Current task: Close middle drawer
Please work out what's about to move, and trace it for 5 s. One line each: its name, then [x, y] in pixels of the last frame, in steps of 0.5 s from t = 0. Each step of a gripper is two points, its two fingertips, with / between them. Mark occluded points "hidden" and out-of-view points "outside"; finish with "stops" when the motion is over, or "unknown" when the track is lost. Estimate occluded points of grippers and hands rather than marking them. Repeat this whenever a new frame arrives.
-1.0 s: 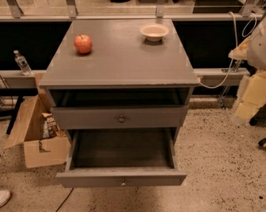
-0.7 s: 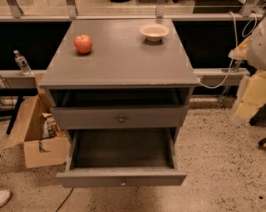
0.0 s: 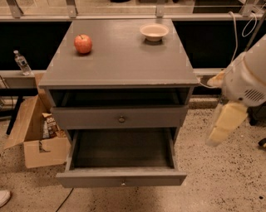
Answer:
robot gripper: [208, 83]/[211, 144] [195, 96]/[195, 155] [186, 113]/[185, 170] [169, 140]/[172, 187] [155, 167]/[156, 188] [154, 175]/[155, 183] [153, 180]/[154, 183] [159, 187]/[160, 191] [163, 187]/[165, 191] [161, 183]/[162, 186] [158, 179]/[159, 182]

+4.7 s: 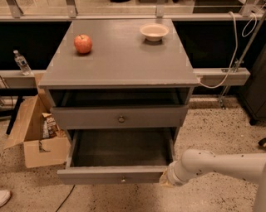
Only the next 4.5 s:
gray wooden drawer with knob: [122, 157] [122, 154] [123, 151] [123, 148] [123, 145] [123, 142] [123, 139] [123, 137] stops
robot gripper: [160, 181]/[161, 184] [157, 177]/[158, 180] [155, 174]/[155, 176] [152, 169]/[153, 171] [150, 162]/[151, 164] [151, 157]/[151, 159] [151, 151]/[152, 153] [152, 147]/[152, 149] stops

